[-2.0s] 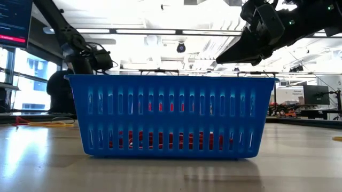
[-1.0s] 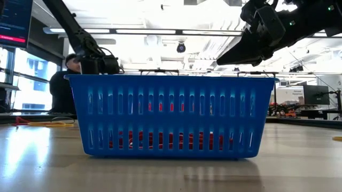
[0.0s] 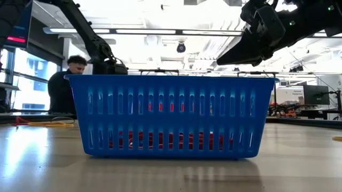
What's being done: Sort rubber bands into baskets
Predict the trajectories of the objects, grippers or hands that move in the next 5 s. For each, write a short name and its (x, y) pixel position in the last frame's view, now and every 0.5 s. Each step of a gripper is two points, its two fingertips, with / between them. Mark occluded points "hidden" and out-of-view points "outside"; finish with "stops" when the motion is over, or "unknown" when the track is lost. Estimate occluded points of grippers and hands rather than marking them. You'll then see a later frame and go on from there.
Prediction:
thin tan rubber band: hidden hidden hidden (116, 81) (138, 66) (162, 71) hidden hidden hidden hidden hidden
robot's left gripper: (93, 121)/(94, 121) (96, 110)/(96, 110) (104, 79)/(104, 79) (121, 64)/(121, 64) (142, 48)/(142, 48) (163, 53)/(163, 53) (171, 77)/(171, 77) (173, 80)/(173, 80) (168, 99)/(168, 99) (166, 103)/(166, 103) (163, 105)/(164, 105)

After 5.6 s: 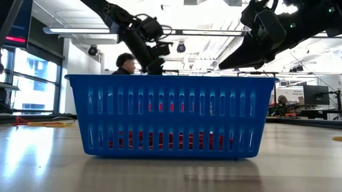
robot's left gripper: (166, 86)/(166, 86) (174, 79)/(174, 79) (168, 84)/(168, 84) (154, 66)/(154, 66) (146, 66)/(146, 66) (141, 67)/(141, 67) stops
robot's right gripper: (219, 66)/(219, 66) (219, 67)/(219, 67) (220, 67)/(220, 67) (221, 67)/(221, 67) (220, 65)/(220, 65) (220, 64)/(220, 64) (224, 64)/(224, 67) (233, 59)/(231, 66) (287, 77)/(284, 82) outside outside

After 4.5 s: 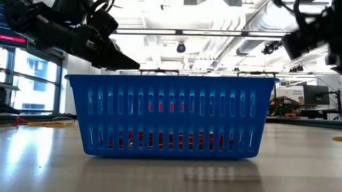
yellow rubber band: (338, 139) (338, 139) (338, 139) (330, 133) (305, 115) (261, 91) (200, 68) (188, 76) (175, 84) hidden hidden
robot's right gripper: outside outside outside outside (326, 104)/(325, 104) (247, 59)/(247, 59) (206, 53)/(206, 53) (184, 54)/(184, 54) (178, 71)/(178, 71) (177, 90)/(177, 90) (173, 98)/(173, 98)

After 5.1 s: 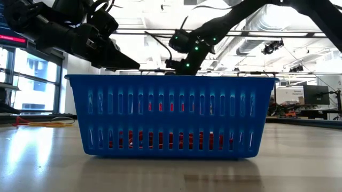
robot's left gripper: (139, 66)/(139, 66) (139, 66)/(139, 66) (139, 66)/(139, 66) (139, 69)/(139, 69) (140, 71)/(140, 71) (138, 74)/(138, 74) (137, 76)/(137, 76) (135, 79)/(135, 79) stops
robot's right gripper: (173, 99)/(173, 99) (174, 109)/(175, 109) (172, 107)/(175, 106) (171, 87)/(171, 87) (191, 77)/(191, 77) (264, 67)/(264, 67) outside outside outside outside outside

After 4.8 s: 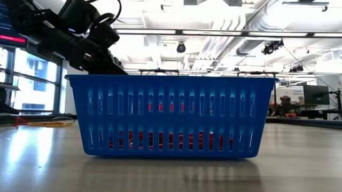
robot's left gripper: (134, 81)/(134, 81) (134, 81)/(134, 81) (134, 81)/(134, 81) (134, 81)/(134, 81) (133, 81)/(133, 81) (133, 81)/(133, 81) (134, 81)/(134, 81) (133, 81)/(133, 81) (133, 81)/(133, 81) (133, 81)/(133, 81) (126, 80)/(126, 80)
robot's right gripper: outside outside (328, 52)/(328, 52) (201, 57)/(201, 57) (183, 90)/(183, 90) (184, 107)/(184, 107) (183, 108)/(183, 108) (179, 106)/(180, 106) (170, 94)/(177, 96) (169, 107)/(170, 107) (165, 89)/(165, 89)

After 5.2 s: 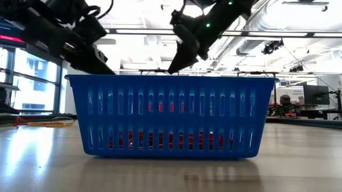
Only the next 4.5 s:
red rubber band: (22, 122) (22, 122) (22, 122) (22, 122) (22, 122) (21, 122) (21, 123) (20, 124) (16, 123) (10, 124)
robot's left gripper: (116, 77)/(116, 77) (85, 85)/(85, 85) (65, 87)/(65, 87) (6, 93)/(2, 92) (23, 100)/(19, 101) (21, 112)/(18, 116) (15, 119)/(11, 124) (14, 122)/(9, 127) outside (7, 96)/(7, 96)
robot's right gripper: (169, 73)/(169, 73) (173, 67)/(173, 67) (183, 62)/(183, 62) (185, 60)/(185, 60) (185, 59)/(185, 59) stops

